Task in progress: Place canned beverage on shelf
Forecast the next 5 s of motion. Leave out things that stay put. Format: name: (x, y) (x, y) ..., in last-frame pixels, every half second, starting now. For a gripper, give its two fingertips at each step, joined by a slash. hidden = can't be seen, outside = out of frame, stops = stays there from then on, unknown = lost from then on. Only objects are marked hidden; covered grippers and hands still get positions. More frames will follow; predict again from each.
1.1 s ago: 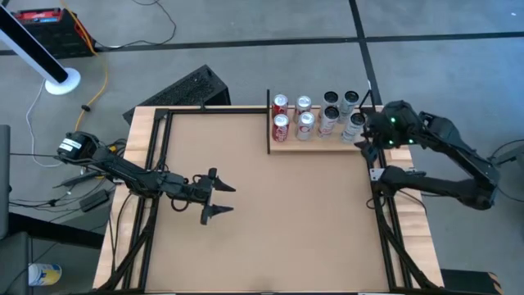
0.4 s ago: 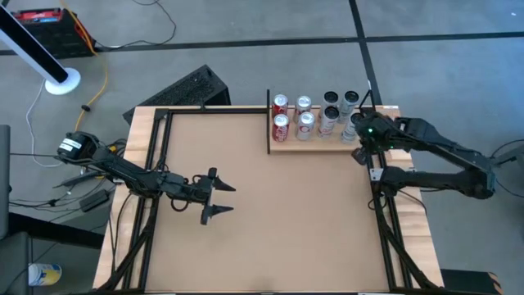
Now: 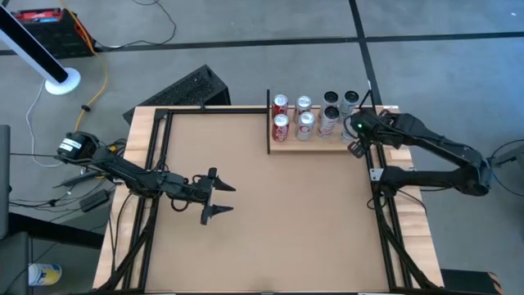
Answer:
robot's left gripper: (236, 191)/(234, 208) (236, 191)/(234, 208) (236, 191)/(234, 208) (230, 169)/(231, 187) (214, 159)/(214, 176) (207, 158)/(208, 173) (205, 161)/(205, 176) (207, 165)/(207, 180) stops
robot's right gripper: (363, 134)/(363, 133) (360, 129)/(360, 129) (362, 138)/(362, 138) (317, 164)/(317, 163) (308, 152)/(308, 152) (312, 154)/(312, 154) (315, 157)/(315, 156) (315, 155)/(315, 154) (314, 162)/(315, 162) (318, 170)/(318, 170) (318, 170)/(318, 170)

